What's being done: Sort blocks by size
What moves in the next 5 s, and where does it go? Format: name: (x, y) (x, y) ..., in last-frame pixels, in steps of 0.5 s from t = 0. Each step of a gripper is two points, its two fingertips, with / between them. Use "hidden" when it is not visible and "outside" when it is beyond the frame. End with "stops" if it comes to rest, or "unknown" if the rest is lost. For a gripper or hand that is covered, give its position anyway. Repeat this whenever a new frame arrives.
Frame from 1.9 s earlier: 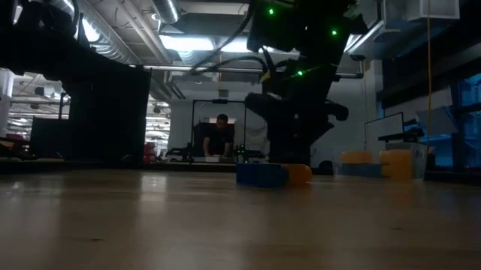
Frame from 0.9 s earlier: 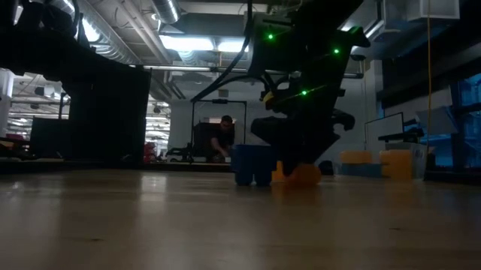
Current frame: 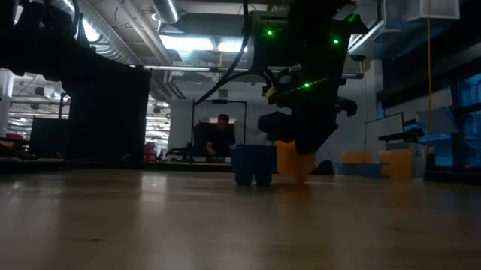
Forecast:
orange toy block: (295, 160) (323, 129) (352, 106) (377, 127) (379, 140) (377, 143) (376, 146) (376, 150) stops
robot's right gripper: (303, 161)/(304, 160) (331, 126)/(332, 125) (359, 101)/(360, 100) (388, 123)/(389, 122) (389, 138)/(390, 136) (385, 141)/(387, 139) (382, 143)/(392, 134) (365, 128)/(377, 122) (281, 107)/(295, 110) (258, 125)/(272, 127) (260, 128)/(275, 130)

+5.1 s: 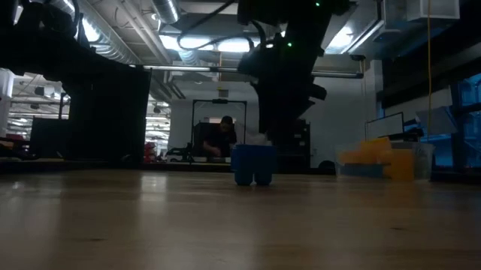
blue toy block: (253, 164) (253, 164) (255, 163) (249, 169) (242, 174) (242, 174) (242, 174) (236, 174) (228, 173) (222, 173) (221, 172)
robot's right gripper: (263, 132)/(278, 133) (264, 147)/(279, 148) (264, 163)/(280, 162) (272, 166)/(274, 165) (277, 166)/(278, 165) (267, 165)/(270, 164) (265, 165)/(277, 161) (261, 174)/(279, 167) (247, 170)/(264, 162) (244, 169)/(261, 160) (240, 171)/(257, 164)

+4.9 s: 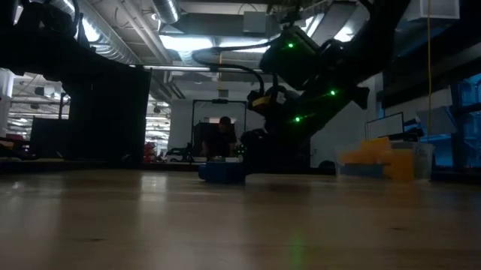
blue toy block: (222, 173) (216, 172) (210, 172) (203, 172) (200, 172) (198, 172) (200, 170) (204, 166) (219, 145) (286, 125) (362, 125)
robot's right gripper: (241, 172)/(257, 164) (235, 166)/(251, 160) (224, 179)/(240, 173) (218, 165)/(226, 162) (218, 173)/(222, 170) (219, 171)/(220, 170) (220, 170)/(220, 170) (224, 164)/(224, 164) (238, 142)/(238, 142) (304, 113)/(304, 113) (382, 110)/(382, 110)

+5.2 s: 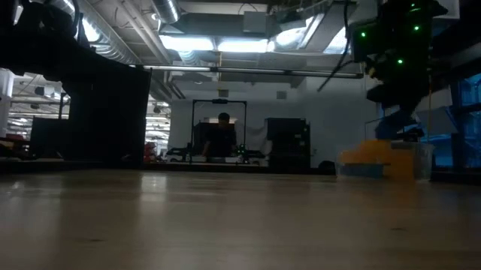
orange toy block: (377, 151) (397, 155) (404, 160) stops
blue toy block: (393, 125) (404, 128) (395, 140) (384, 159) (382, 163) stops
robot's right gripper: (405, 114)/(405, 114) (424, 114)/(424, 114) (399, 116)/(399, 116) (391, 120)/(397, 116) (347, 68)/(352, 69) (340, 67)/(342, 71) (358, 71)/(358, 77) (374, 82)/(371, 89) (377, 77)/(374, 84) (378, 74)/(374, 80) (379, 69)/(375, 78)

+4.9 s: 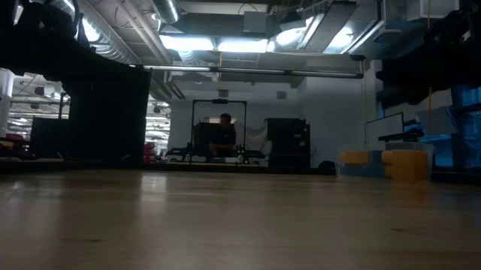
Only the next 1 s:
robot's right gripper: (382, 68)/(376, 76) (377, 78)/(374, 85) (377, 79)/(374, 86)

